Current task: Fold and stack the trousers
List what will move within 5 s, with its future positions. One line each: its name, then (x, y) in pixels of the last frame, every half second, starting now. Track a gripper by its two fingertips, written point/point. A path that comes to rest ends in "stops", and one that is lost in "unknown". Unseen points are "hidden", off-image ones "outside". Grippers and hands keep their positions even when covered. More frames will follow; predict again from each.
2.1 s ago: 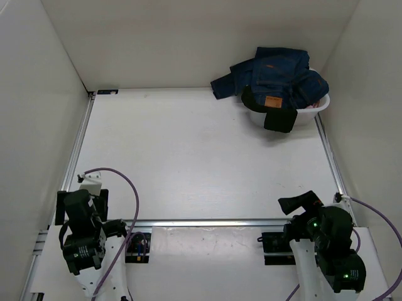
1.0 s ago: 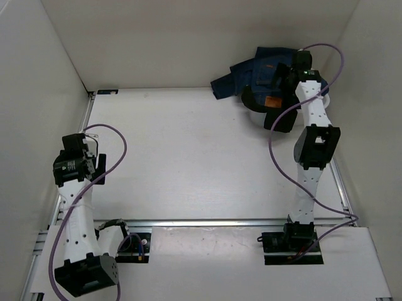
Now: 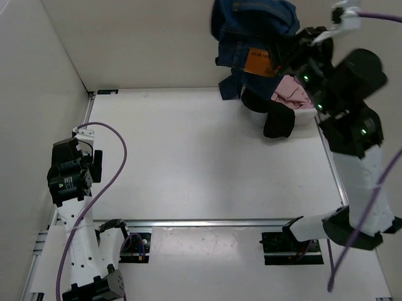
blue jeans: (252, 43) (201, 107) (196, 167) (196, 166) (184, 158) (171, 150) (167, 149) (165, 149) (161, 141) (188, 154) (191, 159)
robot's left gripper: (62, 171)/(90, 172) (62, 164)/(89, 165) (71, 156)/(96, 162) (132, 187)/(145, 198) (130, 195)/(130, 195) (104, 127)/(119, 133) (123, 173)/(138, 182) (136, 192)/(139, 194) (99, 157)/(100, 158) (91, 159)/(94, 162) (90, 176)/(105, 192)
robot's right gripper: (269, 35)/(270, 35) (175, 60)/(175, 60) (207, 109)/(216, 125) (239, 161)/(260, 166) (241, 188)/(241, 188) (154, 173)/(166, 169) (181, 129)/(197, 133) (183, 133)/(192, 137) (206, 121)/(206, 121) (251, 149)/(259, 160) (248, 140)/(263, 153)

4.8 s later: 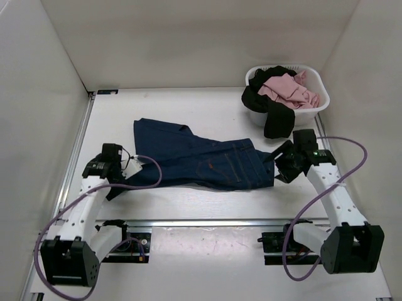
blue jeans: (192, 159) (190, 160) (190, 159) (191, 160) (186, 156) (188, 146) (191, 159) (192, 161) (191, 150) (201, 167) (200, 168)
robot's left gripper: (95, 176)/(107, 193) (77, 173)/(98, 182) (76, 179)/(97, 179) (106, 192)/(109, 192) (95, 173)/(95, 173) (54, 138)/(54, 138) (89, 176)/(104, 179) (108, 175)/(109, 175) (58, 139)/(59, 139) (86, 193)/(86, 193) (84, 198)/(84, 198)
robot's right gripper: (264, 161)/(275, 176) (237, 136)/(253, 147) (240, 143)/(246, 146) (243, 146)/(244, 147) (238, 130)/(238, 130) (243, 104)/(244, 105) (254, 153)/(255, 154) (254, 152)/(254, 153) (271, 115)/(272, 115) (278, 200)/(284, 214) (274, 188)/(281, 206)

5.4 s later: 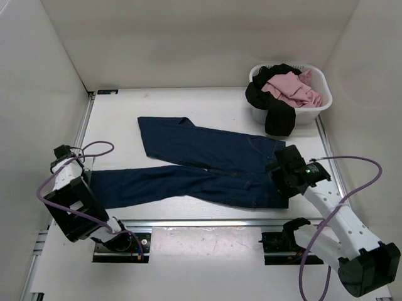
blue jeans: (200, 168) (199, 166) (197, 156) (200, 164) (202, 172) (203, 174) (203, 174) (201, 179) (197, 184) (194, 188) (193, 188)
robot's left gripper: (83, 198)/(83, 198) (78, 199)/(78, 199) (70, 172)/(71, 172) (87, 193)/(89, 193) (68, 202)/(85, 203) (69, 204)/(86, 204) (111, 115)/(126, 121) (148, 126)/(156, 129) (132, 164)/(134, 165) (148, 118)/(160, 129) (165, 141)/(170, 147)
robot's right gripper: (268, 172)/(277, 191) (274, 198)/(274, 198) (277, 131)/(277, 131) (299, 181)/(299, 181) (305, 194)/(305, 194) (307, 188)/(317, 208) (302, 155)/(314, 172) (290, 162)/(299, 174) (284, 168)/(291, 177) (278, 129)/(291, 139) (260, 129)/(274, 138)

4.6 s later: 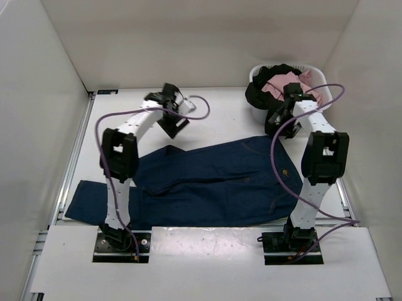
black trousers: (271, 101) (267, 99) (264, 97) (263, 97) (263, 97) (261, 97) (261, 98) (263, 97) (263, 98) stops
robot's left gripper: (163, 127)/(173, 138) (164, 144)/(169, 150) (152, 151)/(152, 151) (99, 144)/(99, 144) (87, 162)/(87, 162) (70, 163)/(70, 163) (64, 164)/(64, 164) (65, 170)/(65, 170) (59, 151)/(59, 151) (105, 131)/(115, 137) (70, 146)/(86, 147)
robot's right gripper: (273, 129)/(286, 138) (258, 128)/(273, 137) (266, 138)/(281, 146) (279, 138)/(295, 146) (250, 137)/(267, 142) (254, 136)/(257, 137) (237, 136)/(253, 138) (226, 138)/(242, 142) (239, 145)/(239, 145) (256, 147)/(256, 147) (265, 147)/(265, 147)

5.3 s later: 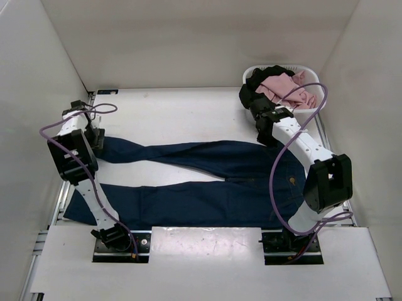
blue jeans: (193, 187) (193, 187) (193, 186) (193, 184) (193, 189) (193, 189) (193, 189) (193, 188) (195, 185) (196, 201) (195, 202)
robot's left gripper: (84, 155)/(99, 155) (85, 145)/(102, 143) (97, 142)/(98, 142) (72, 142)/(73, 143) (89, 134)/(105, 137) (83, 153)/(94, 151) (95, 146)/(107, 143) (102, 141)/(103, 141) (74, 149)/(75, 149) (66, 225)/(67, 225) (64, 223)/(64, 223)
robot's right gripper: (270, 145)/(270, 145) (271, 148)/(271, 148) (272, 148)/(272, 148) (277, 143)/(277, 143) (278, 145)/(278, 145) (277, 145)/(277, 145) (278, 146)/(278, 146) (277, 147)/(277, 147) (284, 140)/(284, 140) (287, 191)/(287, 191) (286, 209)/(286, 209)

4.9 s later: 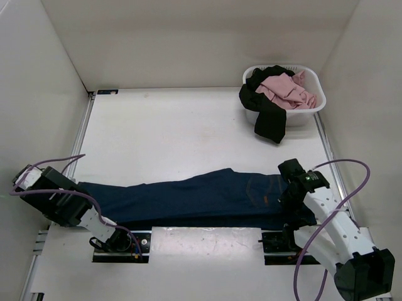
blue jeans: (196, 203) (192, 198) (196, 201) (196, 201) (196, 201) (204, 174) (204, 172) (203, 169) (203, 167) (198, 170) (188, 173)
robot's left gripper: (64, 225)/(65, 225) (51, 178)/(52, 178) (63, 212)/(64, 212) (43, 202)/(63, 204) (76, 214)/(89, 216) (87, 177)/(101, 180) (85, 175)/(103, 178) (75, 183)/(95, 183) (75, 184)/(96, 184) (79, 181)/(99, 181) (88, 179)/(107, 183)
robot's right gripper: (287, 209)/(287, 209) (282, 175)/(282, 175) (290, 205)/(293, 208) (285, 188)/(295, 195) (282, 203)/(282, 203) (289, 167)/(289, 167) (294, 156)/(308, 174) (292, 169)/(299, 187) (296, 169)/(296, 169) (316, 160)/(316, 161) (206, 151)/(206, 150)

